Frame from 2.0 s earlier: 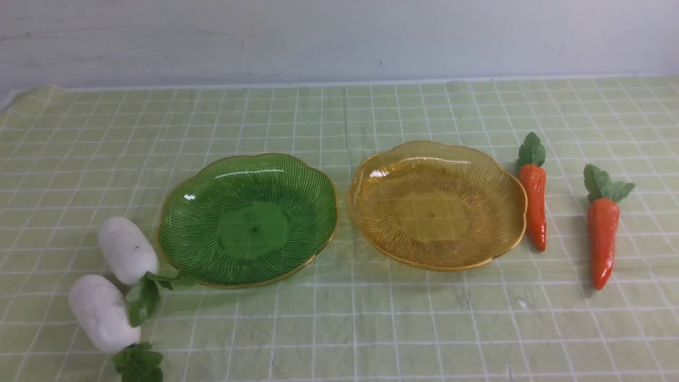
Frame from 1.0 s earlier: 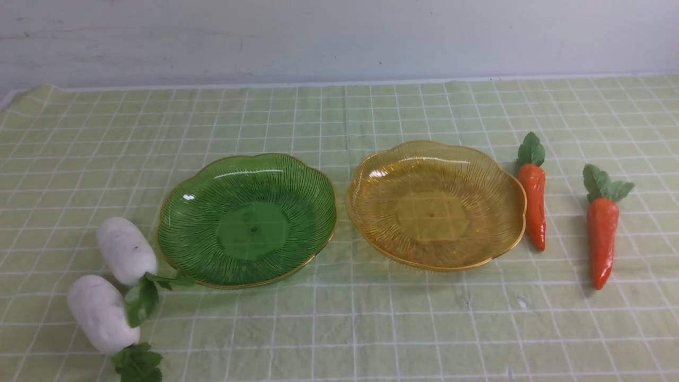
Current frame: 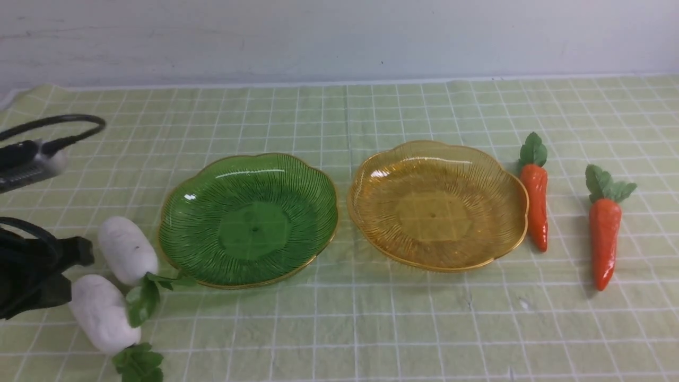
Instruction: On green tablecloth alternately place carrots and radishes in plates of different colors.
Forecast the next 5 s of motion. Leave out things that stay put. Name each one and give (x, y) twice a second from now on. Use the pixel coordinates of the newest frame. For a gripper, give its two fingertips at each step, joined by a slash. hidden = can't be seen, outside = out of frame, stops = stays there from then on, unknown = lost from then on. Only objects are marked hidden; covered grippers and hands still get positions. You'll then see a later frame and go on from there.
white radish with leaves: (111, 326) (111, 326) (106, 312) (86, 271) (185, 211) (231, 217) (233, 223) stops
white radish with leaves: (135, 265) (135, 265) (135, 265) (135, 265) (135, 265) (135, 265) (135, 265) (135, 265) (124, 257) (101, 222) (192, 221)
orange carrot with leaves: (604, 221) (604, 221) (604, 221) (604, 221) (604, 221) (539, 161) (466, 191) (450, 201) stops
robot's left gripper: (64, 293)/(66, 292) (73, 293)/(96, 281) (90, 323)/(126, 299) (64, 228)/(106, 212) (201, 168)/(235, 163) (198, 200)/(247, 192) (51, 201)/(52, 201) (74, 216)/(94, 207) (101, 262)/(146, 235) (85, 169)/(120, 155) (191, 197)/(222, 191)
robot's right gripper: outside (658, 250)/(658, 250) (658, 226)/(658, 226) (628, 212)/(650, 214) (582, 235)/(612, 241) (526, 158)/(546, 163) (451, 199)/(484, 206) (504, 150)/(547, 147) (538, 124)/(578, 118) (553, 169)/(590, 174) (527, 182)/(558, 188)

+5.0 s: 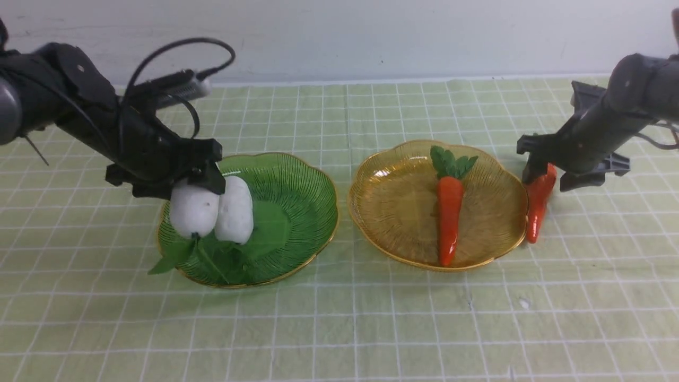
white radish with leaves: (192, 220) (199, 233) (210, 235) stops
orange carrot with leaves: (542, 185) (561, 161) (427, 191) (418, 202) stops
robot's left gripper: (189, 194)/(220, 187) (172, 155)/(215, 149) (111, 173)/(111, 173) (81, 290)/(81, 290) (76, 292)/(76, 292) (47, 317)/(47, 317) (42, 360)/(42, 360) (16, 357)/(16, 357) outside stops
robot's right gripper: (527, 180)/(559, 187) (562, 142)/(586, 147) (409, 174)/(439, 179) (574, 73)/(579, 72) outside outside outside outside outside outside outside

